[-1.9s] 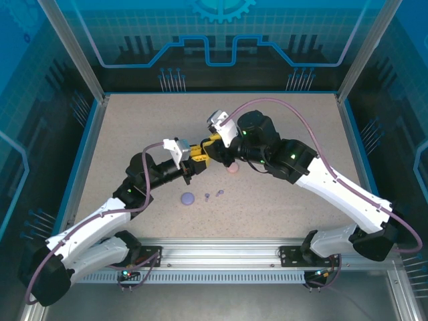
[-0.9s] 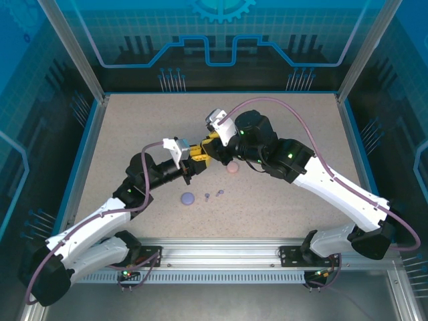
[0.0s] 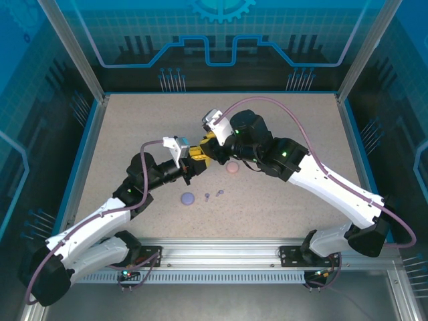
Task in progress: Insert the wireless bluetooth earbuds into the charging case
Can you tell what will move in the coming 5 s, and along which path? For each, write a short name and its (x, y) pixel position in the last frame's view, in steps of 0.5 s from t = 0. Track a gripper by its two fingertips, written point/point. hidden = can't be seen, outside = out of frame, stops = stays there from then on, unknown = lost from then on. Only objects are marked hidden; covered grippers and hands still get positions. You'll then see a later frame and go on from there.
black charging case: (207, 146) (206, 146) (207, 146) (207, 146) (207, 146) (209, 148) (209, 149) (209, 151) (209, 152) (210, 154) (212, 163)
robot's left gripper: (209, 152)/(211, 155) (208, 151)/(210, 155) (208, 151)/(210, 154) (208, 151)/(210, 154) (208, 151)/(210, 155) (210, 154)/(212, 158) (210, 154)/(212, 158) (210, 154)/(212, 158) (209, 152)/(211, 156) (209, 157)/(211, 160) (216, 172)/(219, 172)
robot's right gripper: (202, 143)/(206, 139) (202, 143)/(206, 139) (203, 145)/(207, 141) (202, 148)/(208, 141) (219, 139)/(237, 123) (208, 151)/(219, 139) (206, 152)/(213, 141) (207, 151)/(212, 142) (210, 152)/(218, 142) (235, 143)/(255, 136) (247, 145)/(268, 139)

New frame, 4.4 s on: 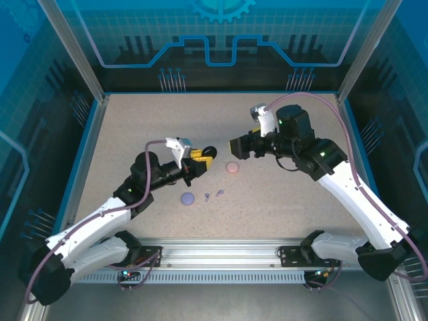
black charging case: (209, 152) (212, 161) (214, 170) (214, 177) (213, 177) (213, 177) hidden hidden hidden hidden hidden
robot's left gripper: (208, 155)/(211, 158) (214, 173)/(217, 173) (218, 176)/(221, 176) (213, 180)/(219, 179) (202, 173)/(212, 172) (170, 154)/(184, 151) (140, 148)/(159, 145) (120, 138)/(143, 139) stops
robot's right gripper: (231, 143)/(249, 134) (245, 144)/(266, 138) (254, 146)/(276, 142) (257, 146)/(280, 142) (258, 149)/(281, 145) (243, 159)/(264, 151) (203, 186)/(225, 176) (184, 198)/(202, 189) (182, 203)/(197, 195) (184, 204)/(196, 197) (192, 201)/(202, 195)

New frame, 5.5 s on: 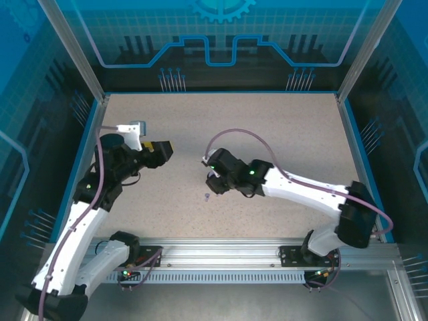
purple charging case: (214, 176) (221, 160) (220, 159) (219, 157) (218, 157) (218, 157) (217, 155) (213, 148) (207, 144) stops
robot's left gripper: (155, 144)/(171, 143) (180, 144)/(188, 143) (206, 154)/(212, 154) (212, 155)/(217, 155) (214, 157)/(217, 157) (215, 159)/(218, 159) (218, 160)/(220, 160) (212, 149)/(214, 150) (205, 144)/(207, 147) stops
robot's right gripper: (212, 181)/(221, 173) (217, 166)/(226, 155) (215, 163)/(223, 151) (213, 162)/(220, 151) (213, 162)/(220, 151) (214, 163)/(221, 152) (213, 167)/(227, 147) (233, 166)/(251, 143) (217, 149)/(230, 127) (211, 143)/(224, 125) (212, 138)/(224, 121)

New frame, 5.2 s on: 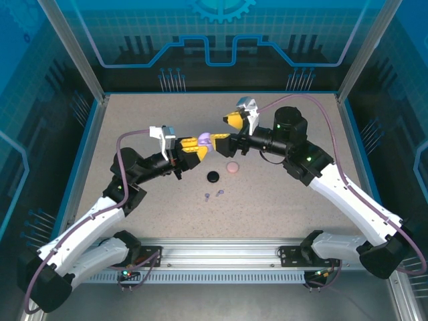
purple charging case: (206, 142) (205, 142) (205, 144) (196, 144) (189, 148) stops
robot's left gripper: (205, 144)/(206, 147) (205, 144)/(206, 147) (204, 146)/(206, 150) (195, 147)/(197, 152) (188, 150)/(190, 155) stops
robot's right gripper: (212, 136)/(224, 120) (212, 134)/(225, 119) (226, 135)/(242, 118) (228, 166)/(243, 166) (215, 191)/(229, 190) (214, 193)/(228, 190) (217, 195)/(229, 193) (219, 197)/(230, 194) (216, 192)/(227, 187) (216, 193)/(224, 188) (214, 193)/(220, 189)

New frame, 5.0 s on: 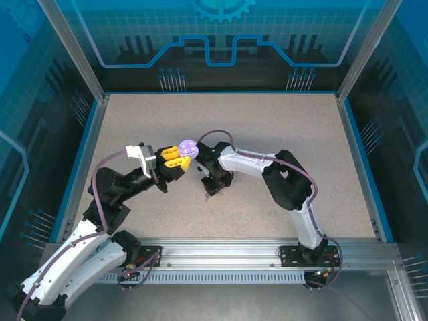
purple charging case: (188, 149) (188, 149) (188, 149) (193, 147) (201, 143) (205, 141) (205, 140) (204, 140) (203, 140) stops
purple earbud: (220, 192) hidden hidden hidden hidden (208, 138) (206, 139) (205, 139) stops
robot's left gripper: (187, 151)/(189, 156) (187, 152)/(189, 156) (187, 151)/(189, 156) (192, 150)/(194, 154) (201, 144)/(203, 148) (204, 143)/(206, 147) (204, 142)/(206, 146) (203, 142)/(205, 146) (202, 143)/(204, 147) (202, 142)/(204, 146) (199, 142)/(201, 147)
robot's right gripper: (214, 193)/(220, 189) (216, 193)/(220, 190) (218, 193)/(221, 191) (225, 156)/(229, 155) (225, 128)/(228, 126) (213, 132)/(215, 129) (206, 134)/(208, 132) (206, 135)/(208, 133) (206, 136)/(208, 135) (207, 138)/(211, 135) (222, 137)/(231, 134)

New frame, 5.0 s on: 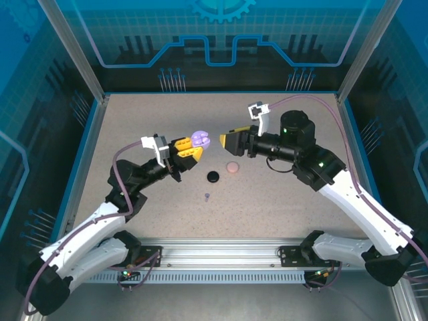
purple charging case: (200, 140) (194, 143) (187, 146) (185, 147) (186, 147) (187, 146) (184, 148) (183, 148) (184, 148) (190, 146) (202, 144)
purple earbud: (203, 137) (196, 140) (189, 143) (187, 144) (188, 143) (189, 143) (186, 144) (185, 144) (186, 145) (192, 142) (204, 140)
robot's left gripper: (199, 142)/(201, 147) (192, 145)/(195, 150) (184, 149)/(186, 154) (184, 150)/(186, 155) (185, 149)/(187, 154) (186, 149)/(189, 153) (183, 150)/(186, 155) (182, 150)/(185, 155) (183, 151)/(186, 156) (188, 149)/(191, 153) (201, 146)/(203, 150)
robot's right gripper: (222, 137)/(230, 133) (220, 167)/(231, 166) (203, 190)/(215, 188) (204, 200)/(215, 196) (208, 201)/(217, 197) (207, 201)/(216, 197) (203, 198)/(212, 194) (204, 197)/(210, 194) (209, 197)/(213, 194) (223, 162)/(229, 160) (227, 135)/(232, 132)

